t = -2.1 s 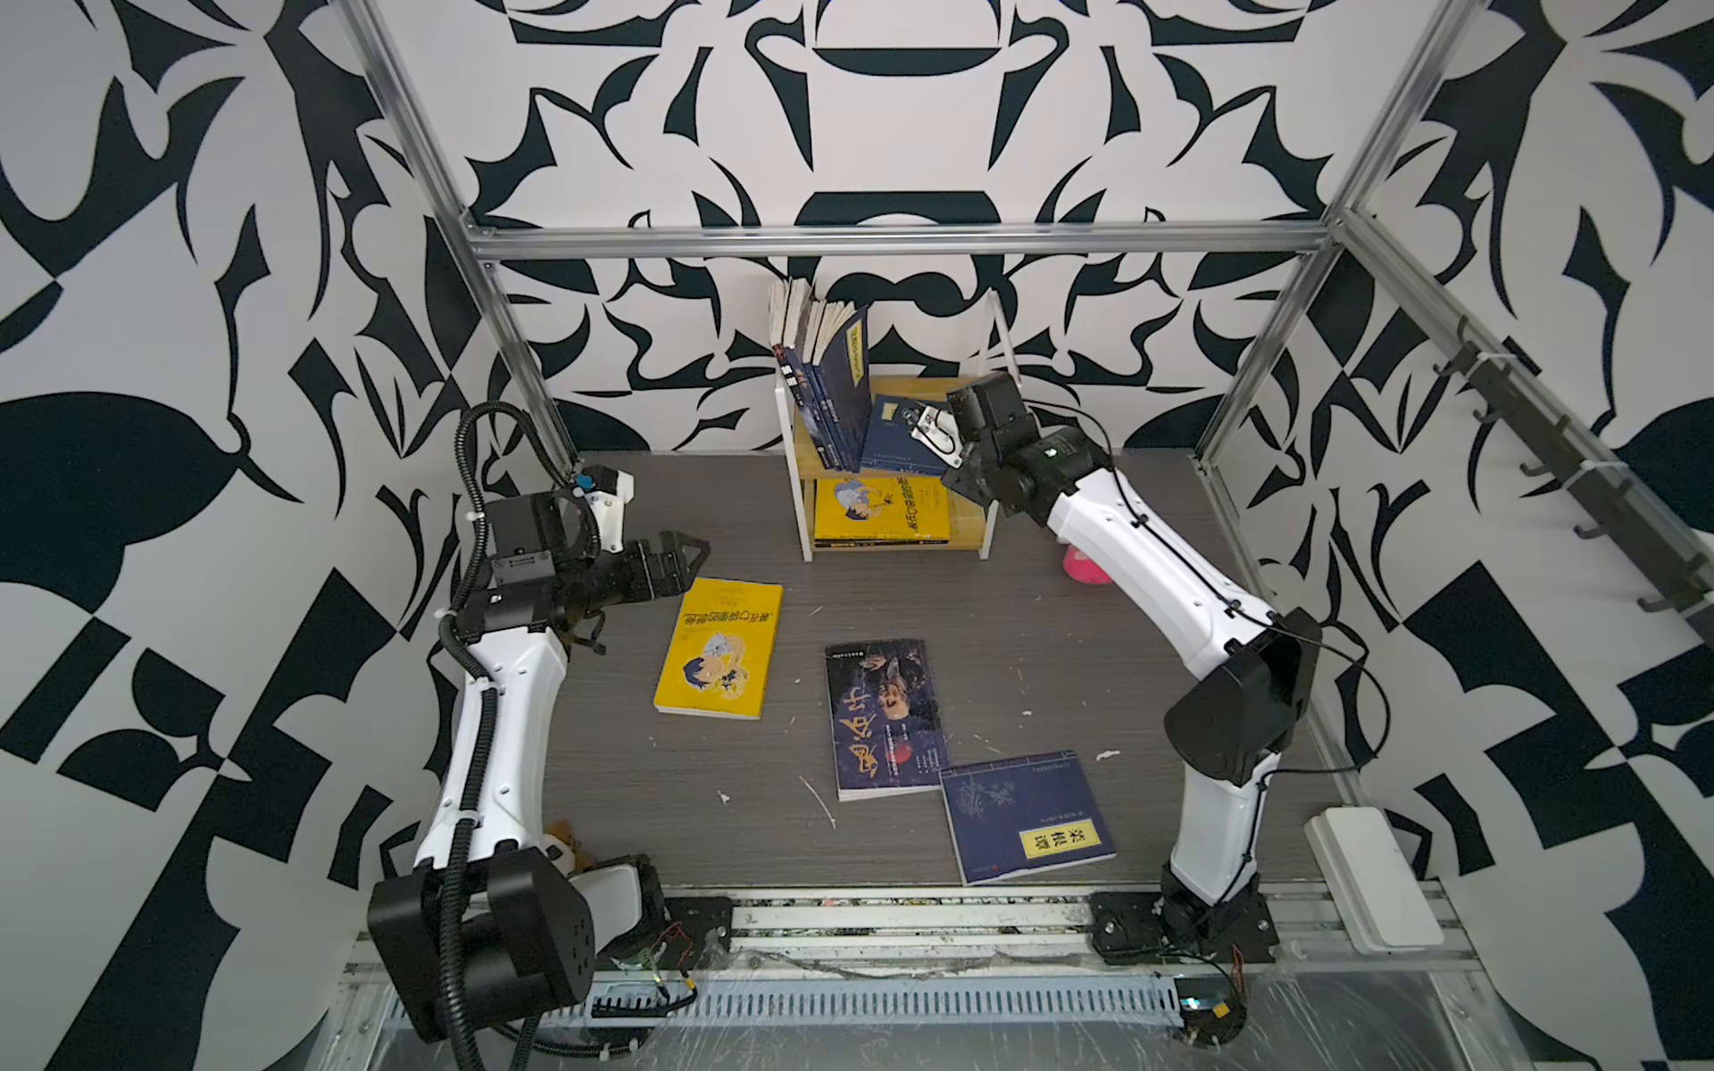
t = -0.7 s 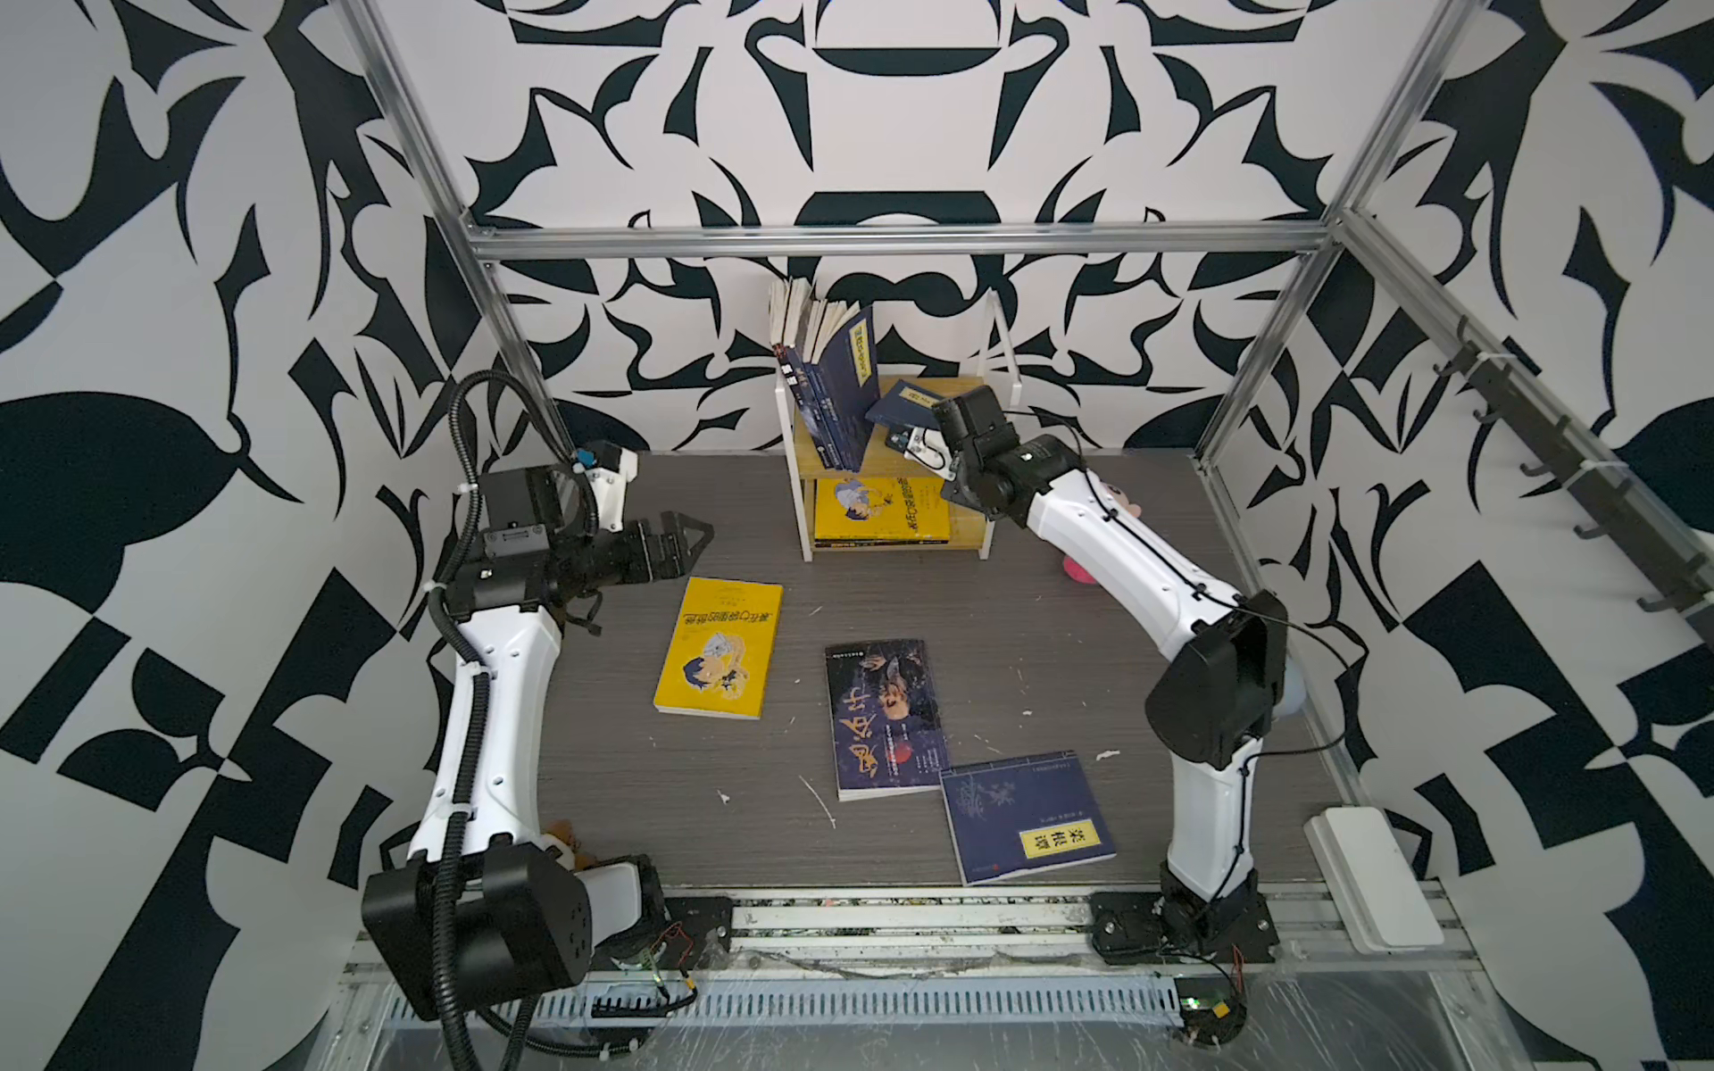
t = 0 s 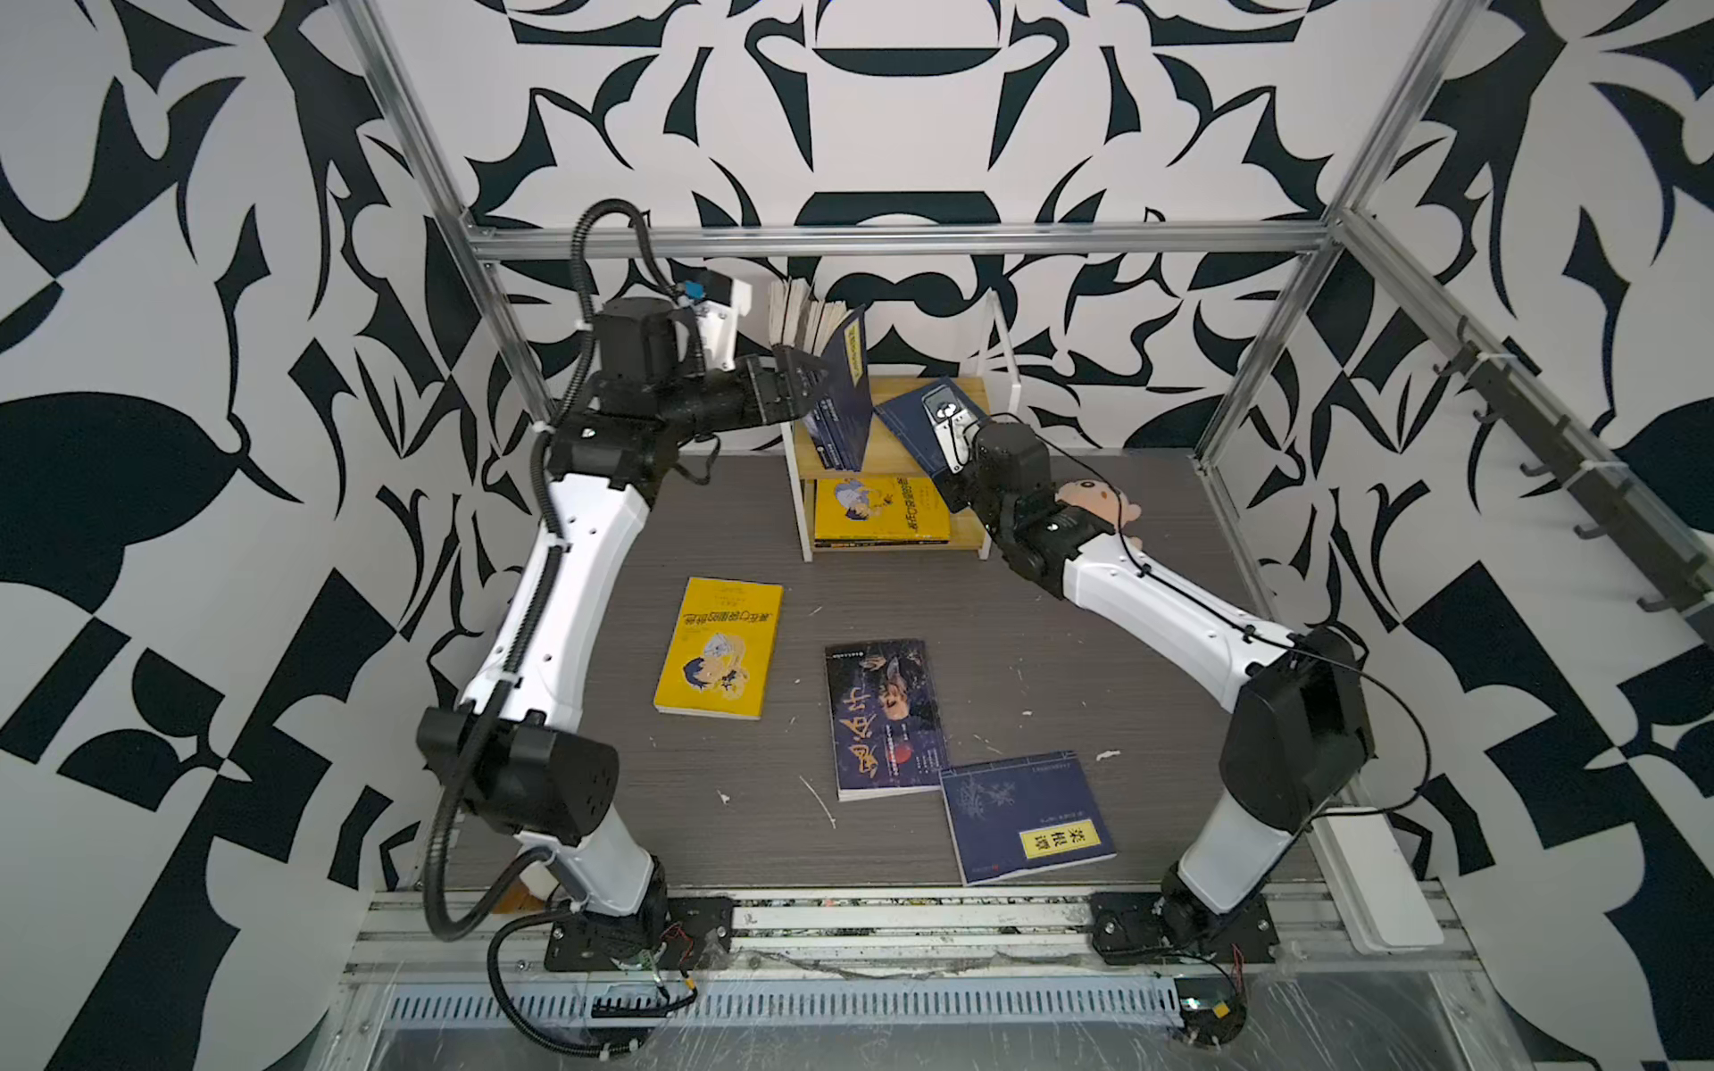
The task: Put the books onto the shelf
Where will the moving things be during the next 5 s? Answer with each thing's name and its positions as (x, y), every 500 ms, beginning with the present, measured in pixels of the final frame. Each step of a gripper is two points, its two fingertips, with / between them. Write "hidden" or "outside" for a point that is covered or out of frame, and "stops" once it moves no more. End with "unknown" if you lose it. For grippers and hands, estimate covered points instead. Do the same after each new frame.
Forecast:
blue book with yellow label: (932, 428) (943, 431) (951, 431) (949, 431) (948, 431) (948, 429) (944, 413) (921, 401) (905, 401) stops
robot's left gripper: (789, 383)/(840, 372) (856, 482)/(904, 451) (834, 540)/(879, 502) (827, 542)/(868, 501) (820, 541)/(860, 497) (818, 530)/(856, 488) (858, 467)/(888, 426) (896, 412)/(920, 387) (890, 415)/(894, 412) (893, 397)/(899, 396) (880, 381)/(888, 381)
robot's right gripper: (952, 435)/(953, 434) (962, 462)/(993, 456) (959, 498)/(971, 522) (944, 469)/(941, 499) (955, 466)/(953, 474) (957, 476)/(957, 477) (958, 454)/(958, 455) (934, 449)/(933, 450) (934, 482)/(927, 500) (973, 450)/(974, 451) (956, 435)/(957, 435)

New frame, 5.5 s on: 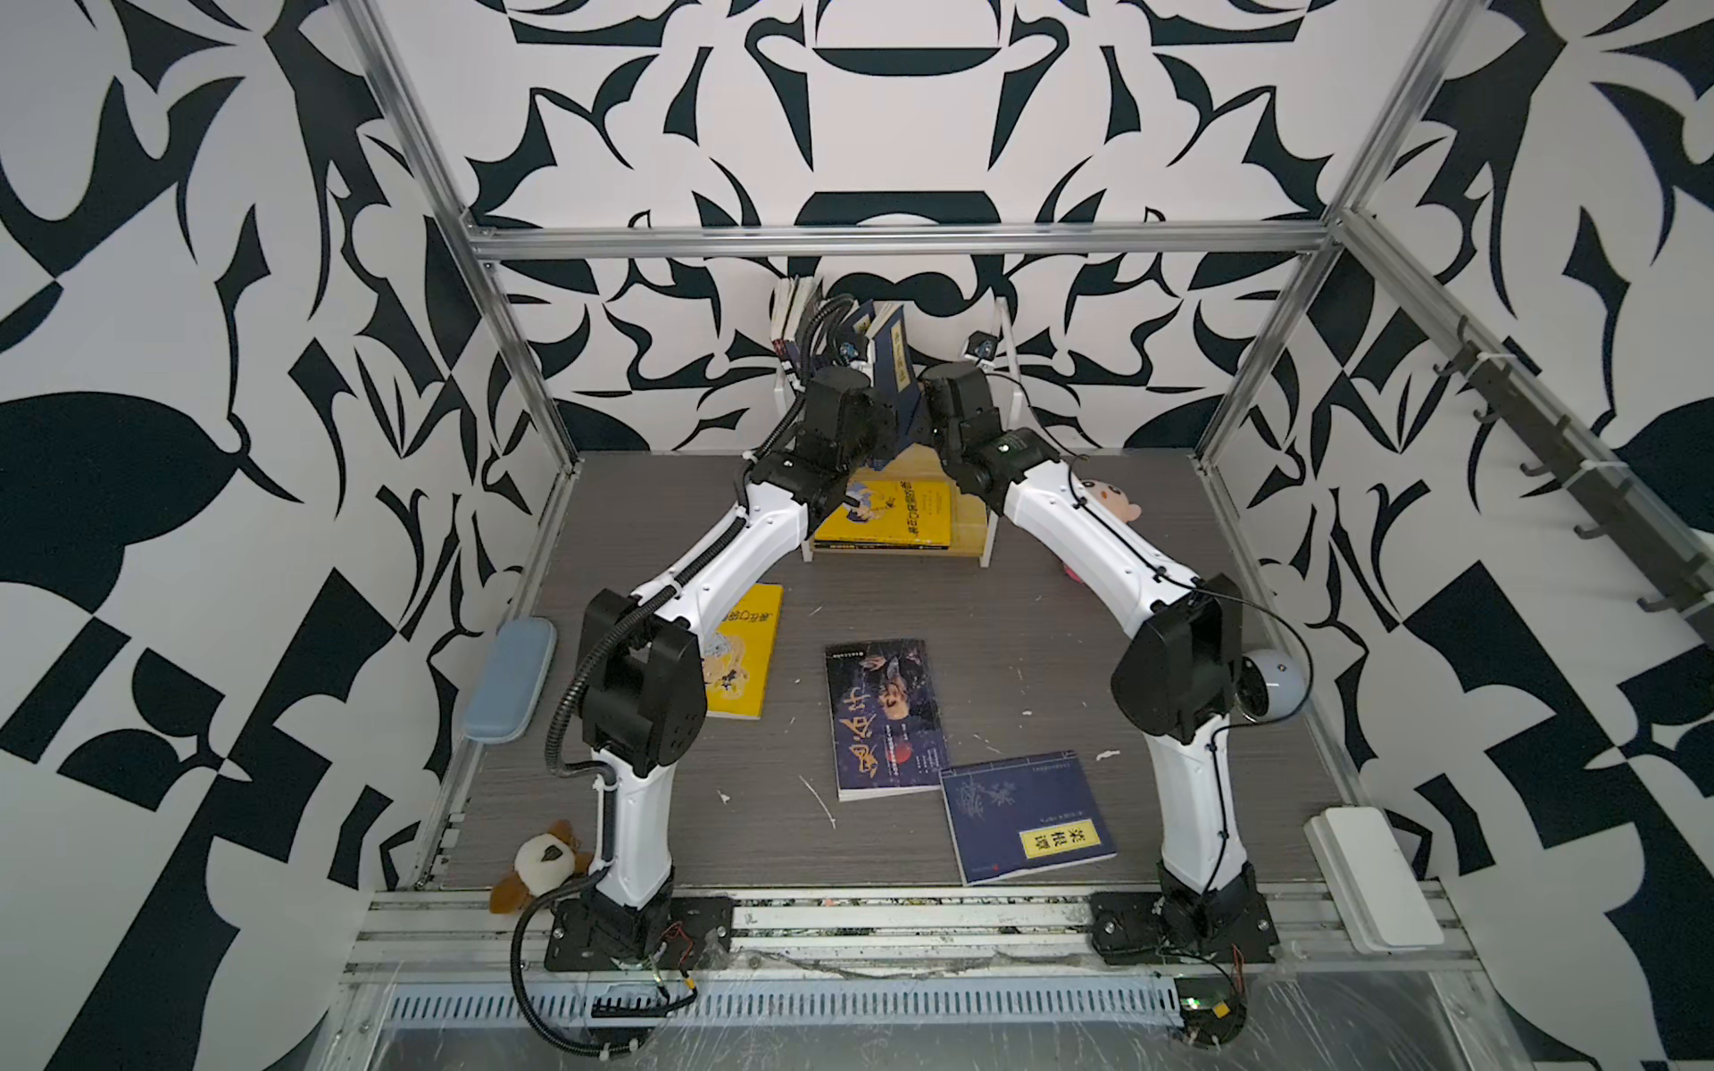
blue book with yellow label: (892, 391) (886, 389) (873, 388) (861, 387) stops
robot's left gripper: (877, 403)/(884, 404) (873, 405)/(882, 405) (861, 423)/(891, 425) (822, 410)/(874, 412) (747, 380)/(798, 376) (670, 439)/(719, 424) (679, 517)/(729, 501) (613, 561)/(672, 537) (649, 625)/(692, 604) (683, 630)/(694, 624) (701, 624)/(703, 623)
robot's right gripper: (943, 405)/(944, 405) (934, 428)/(934, 428) (907, 408)/(908, 408) (902, 404)/(902, 405) (890, 402)/(891, 403) (876, 395)/(877, 395) (875, 396)/(876, 396) (895, 413)/(902, 415) (860, 490)/(884, 495) (798, 658)/(811, 621) (786, 659)/(774, 619)

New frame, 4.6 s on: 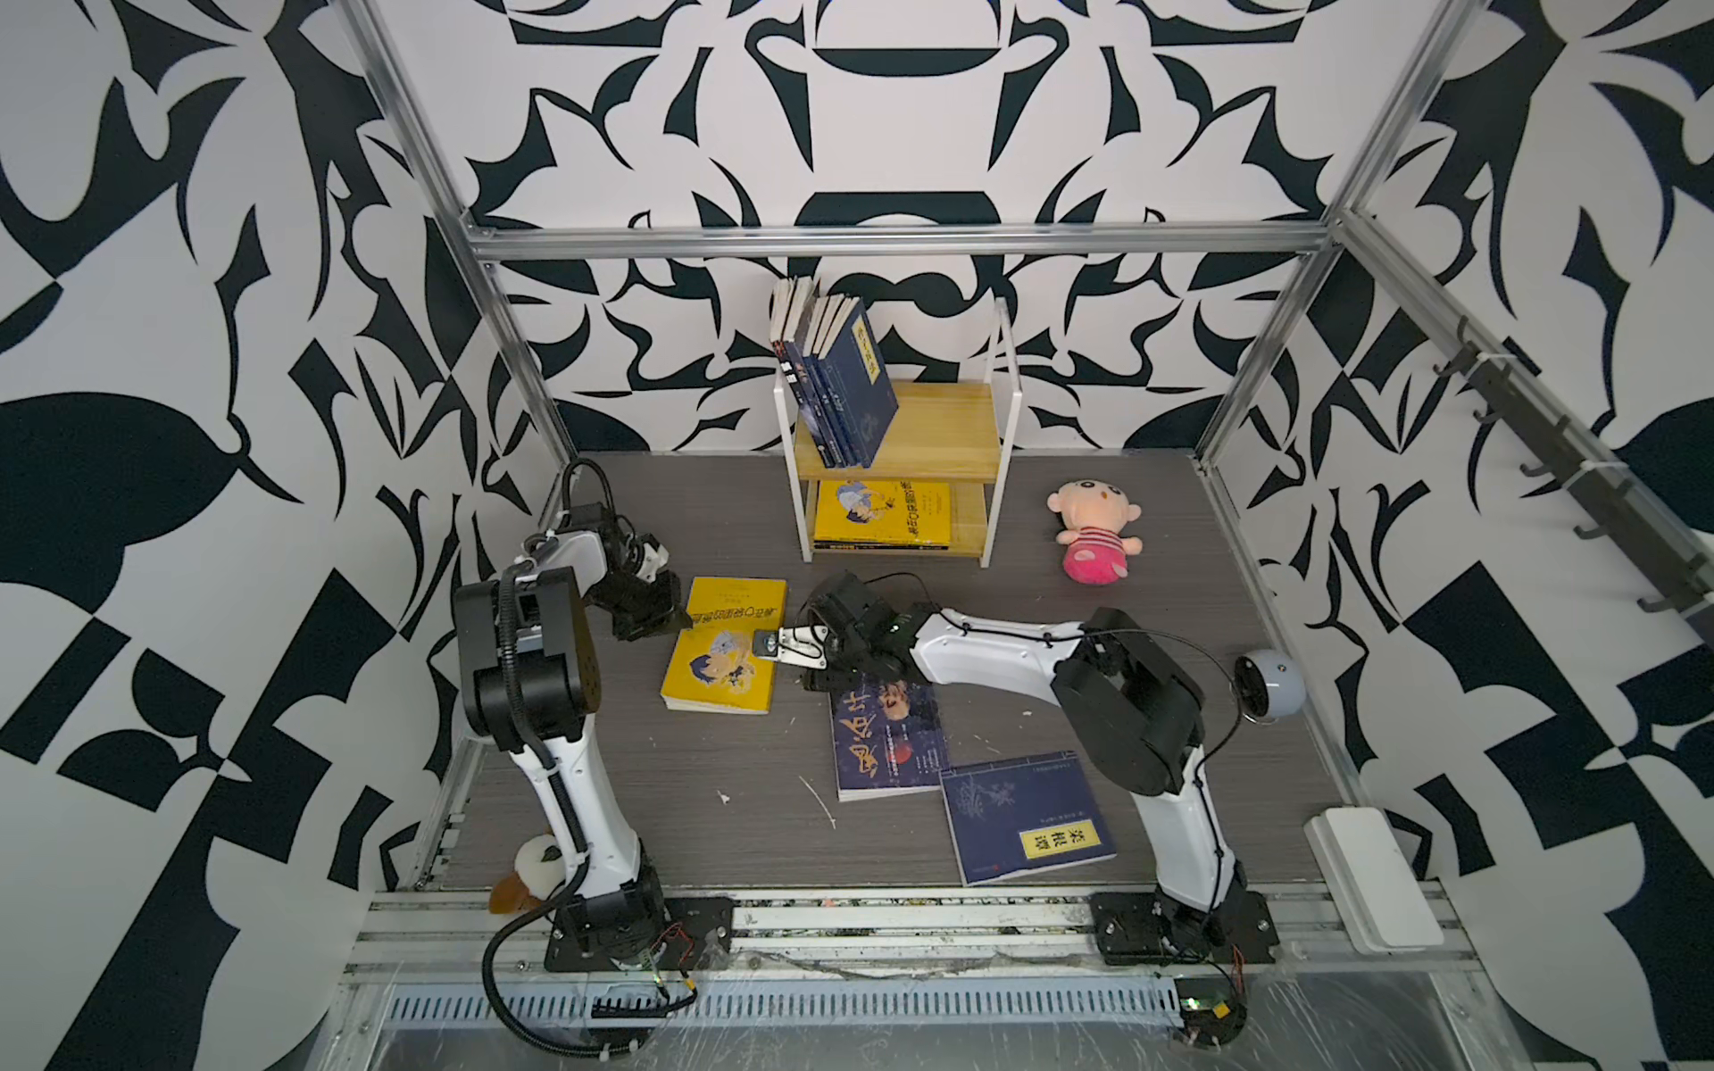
yellow cartoon book: (726, 643) (737, 640) (746, 659) (812, 595) (866, 529) (886, 517) stops
robot's left gripper: (688, 626)/(691, 624) (705, 621)/(707, 620) (688, 625)/(717, 620) (654, 612)/(713, 605) (652, 600)/(712, 593) stops
robot's right gripper: (805, 674)/(807, 632) (779, 652)/(764, 613) (773, 655)/(770, 651) (850, 564)/(849, 559) (887, 549)/(887, 544) (908, 541)/(908, 536) (903, 525)/(904, 520) (896, 501)/(897, 496) (901, 514)/(902, 509) (875, 531)/(884, 504) (912, 536)/(924, 507)

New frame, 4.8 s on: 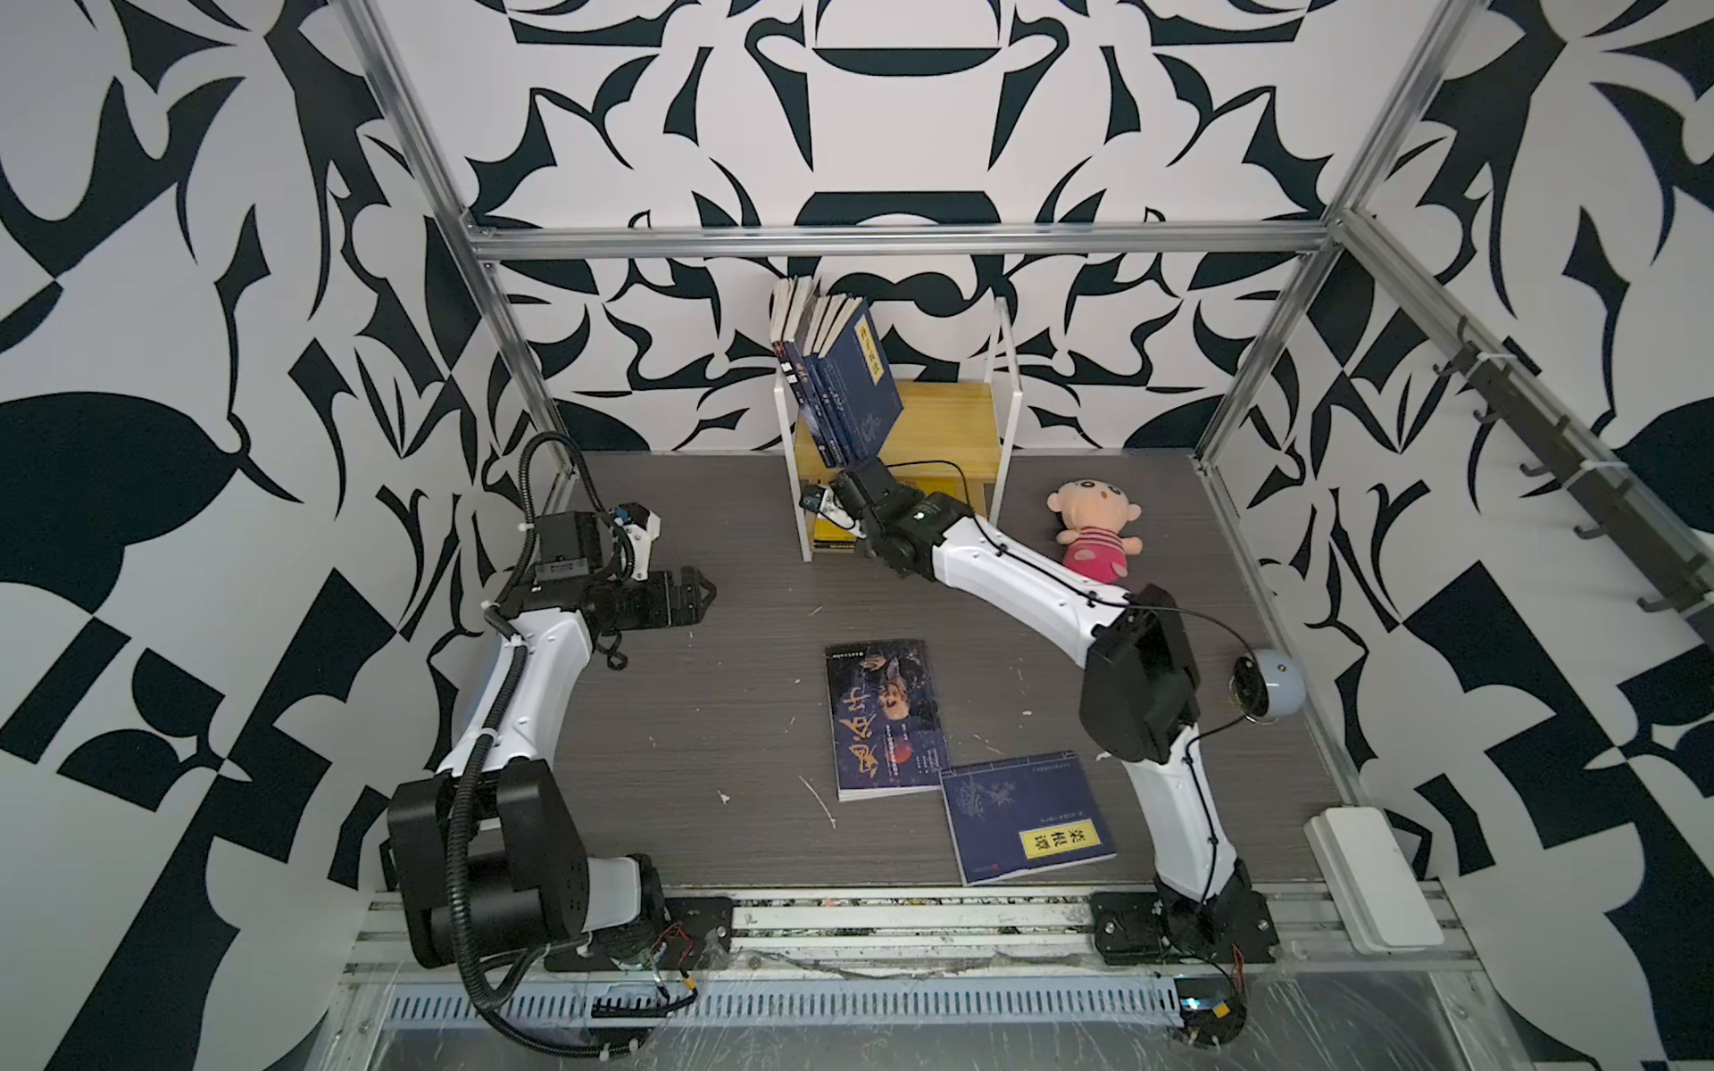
dark purple illustrated book: (884, 718) (884, 718) (884, 718) (844, 723) (825, 725) (825, 723) (807, 720) (793, 716) (788, 699) (803, 681) (840, 637)
robot's left gripper: (653, 597)/(713, 591) (707, 611)/(757, 603) (794, 675)/(828, 663) (803, 688)/(836, 675) (785, 653)/(816, 646) (787, 682)/(798, 684) (791, 690)/(794, 691) (784, 683)/(792, 684) (721, 655)/(740, 657) (738, 660)/(747, 661) (658, 604)/(701, 601)
robot's right gripper: (885, 524)/(895, 494) (936, 594)/(952, 566) (973, 705)/(981, 675) (908, 722)/(910, 692) (901, 750)/(897, 713) (885, 741)/(872, 704) (864, 726)/(849, 697) (828, 743)/(814, 723) (815, 719)/(812, 714) (807, 711)/(805, 707) (861, 647)/(861, 643)

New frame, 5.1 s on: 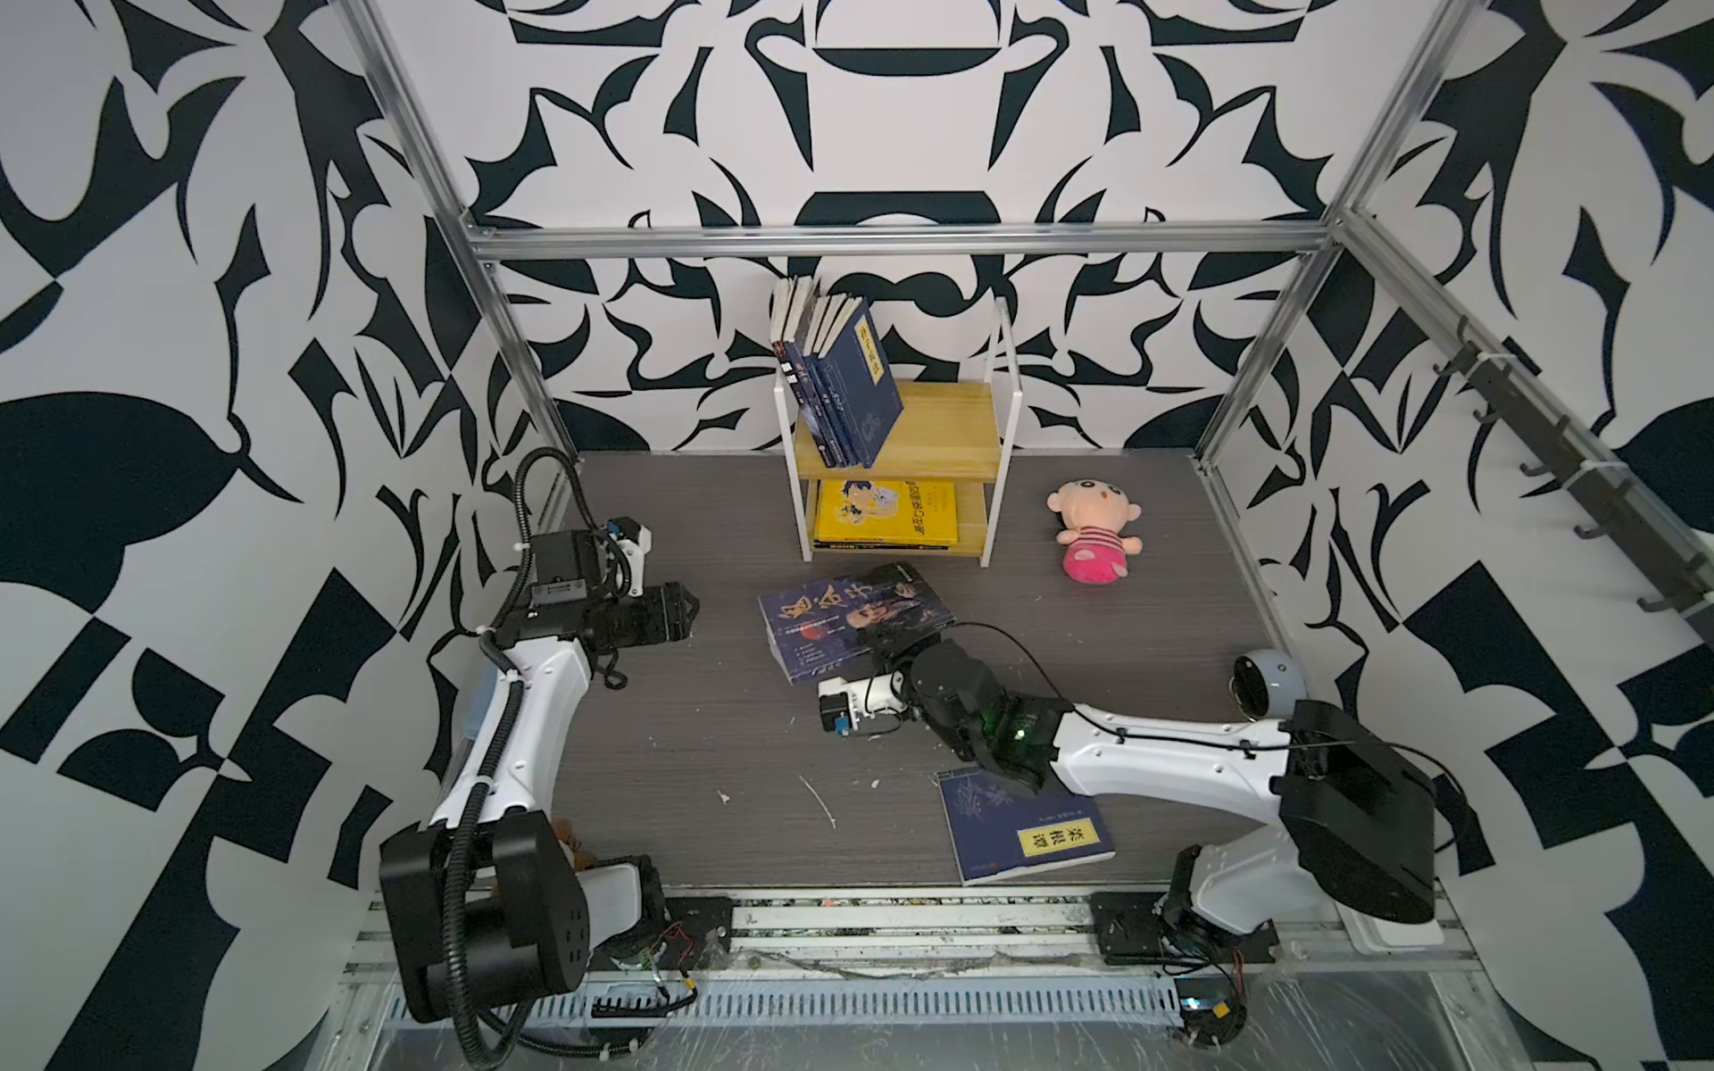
dark purple illustrated book: (854, 621) (890, 539) (901, 505) (894, 520) (892, 510) (894, 510) (895, 511) (895, 511) (892, 509) stops
robot's right gripper: (876, 630)/(875, 626) (910, 547)/(910, 543) (911, 518)/(911, 514) (901, 544)/(901, 540) (898, 525)/(899, 521) (896, 529)/(897, 522) (898, 563)/(896, 533) (926, 554)/(926, 527) (914, 538)/(914, 523) (910, 543)/(910, 518) (895, 536)/(895, 517)

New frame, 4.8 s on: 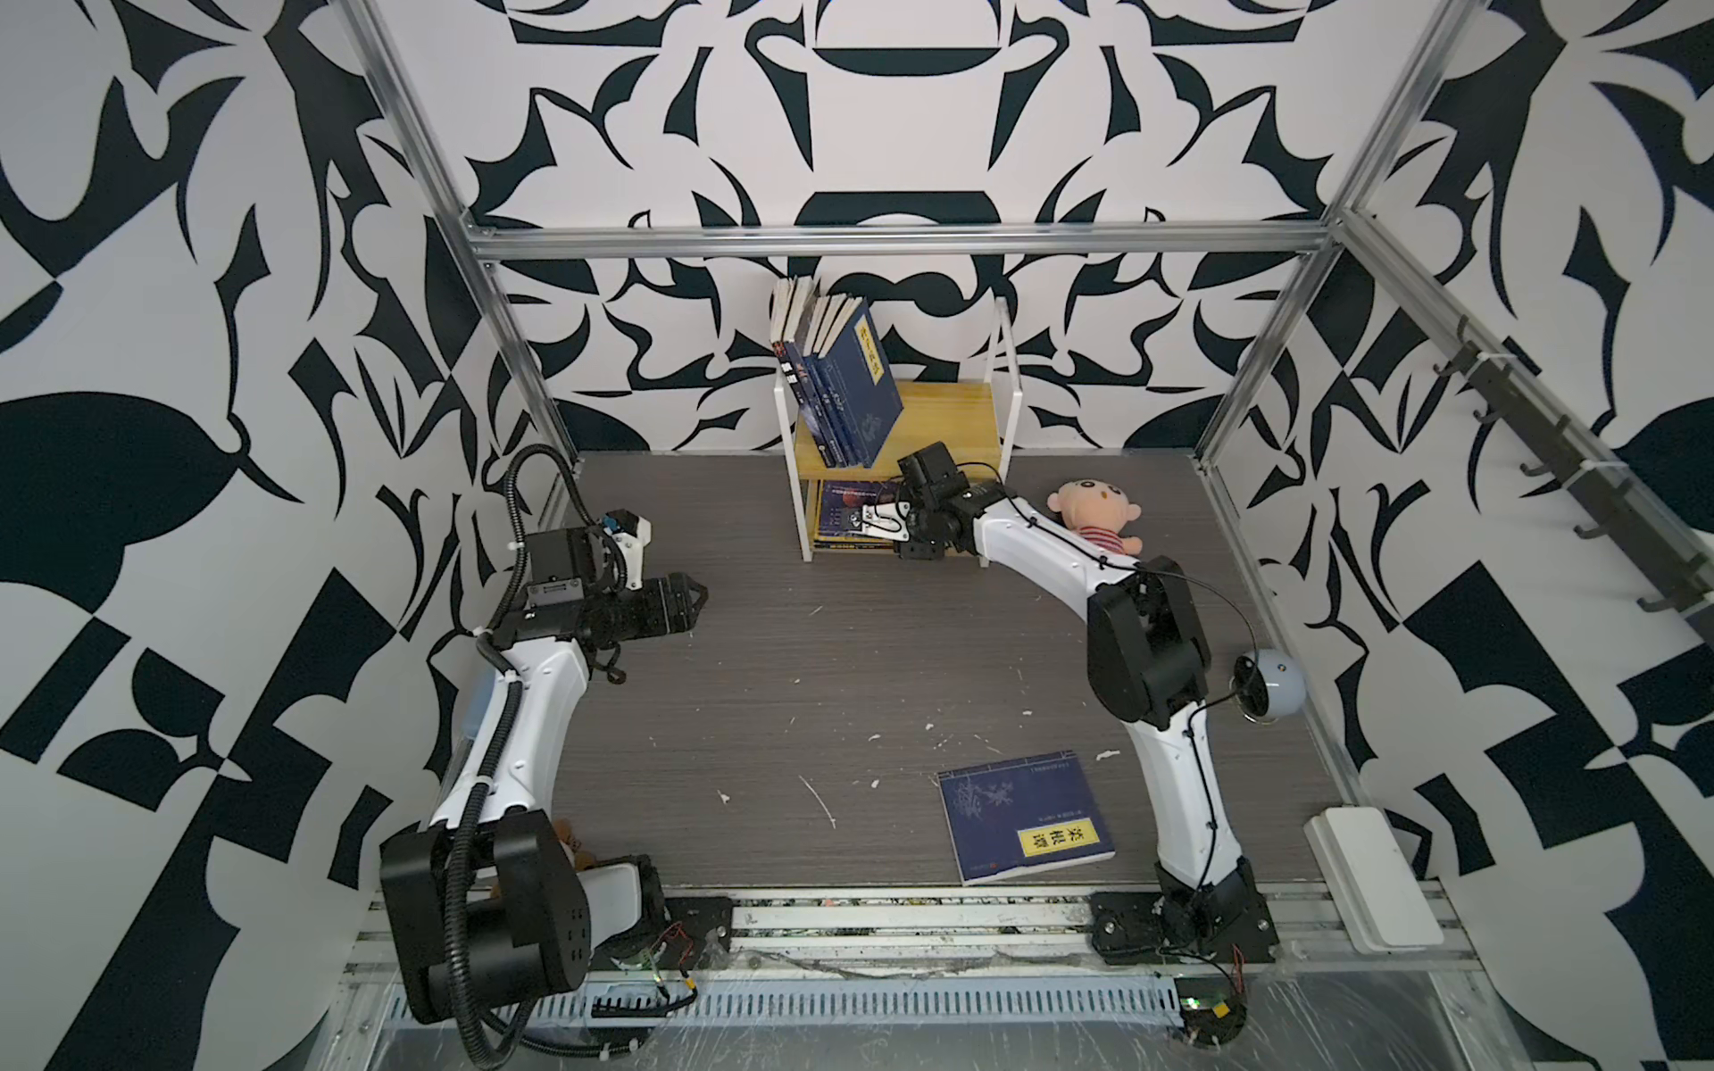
blue book with yellow label: (1026, 817) (1026, 817) (1026, 817) (1026, 817) (1026, 817) (1026, 817) (1026, 817) (1026, 817) (1016, 801) (991, 770) (956, 728)
robot's left gripper: (656, 601)/(705, 593) (655, 599)/(705, 592) (655, 599)/(705, 592) (666, 598)/(718, 592) (677, 606)/(732, 600) (680, 617)/(733, 609) (705, 600)/(758, 602) (754, 609)/(806, 623) (747, 609)/(799, 622) (820, 605)/(868, 623) (844, 664)/(892, 648)
robot's right gripper: (898, 540)/(899, 516) (894, 535)/(895, 516) (892, 531)/(893, 510) (935, 611)/(933, 539) (1029, 824)/(994, 748) (1050, 866)/(1009, 795) (1034, 783)/(1003, 722) (1048, 849)/(998, 780) (1062, 862)/(1008, 800) (1024, 725)/(1017, 658) (979, 721)/(1032, 705)

